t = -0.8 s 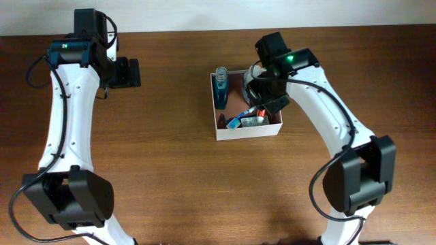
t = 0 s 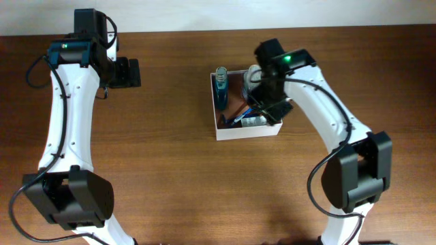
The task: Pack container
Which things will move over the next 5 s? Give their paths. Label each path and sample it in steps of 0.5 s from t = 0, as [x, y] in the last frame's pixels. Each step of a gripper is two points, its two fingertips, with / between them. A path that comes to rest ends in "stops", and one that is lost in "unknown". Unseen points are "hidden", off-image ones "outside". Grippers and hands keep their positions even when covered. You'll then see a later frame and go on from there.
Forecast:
robot's right gripper: [257, 111]/[269, 124] [296, 109]/[312, 122] [326, 129]/[356, 141] [314, 153]/[356, 166] [315, 153]/[357, 165] [331, 148]/[375, 160] [343, 143]/[386, 152] [330, 137]/[368, 144] [319, 143]/[358, 144] [312, 145]/[349, 144] [309, 149]/[345, 148]

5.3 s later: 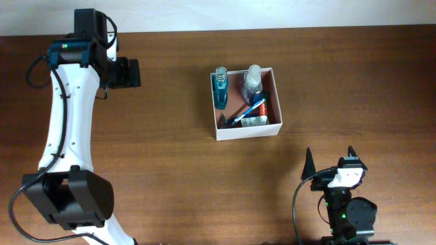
robot's left gripper: [100, 84]/[136, 80] [100, 84]/[136, 80] [100, 85]/[136, 81] [113, 77]/[151, 76] [115, 112]/[154, 114] [116, 136]/[155, 141] [111, 144]/[152, 149] [112, 151]/[149, 152] [116, 156]/[152, 157] stops

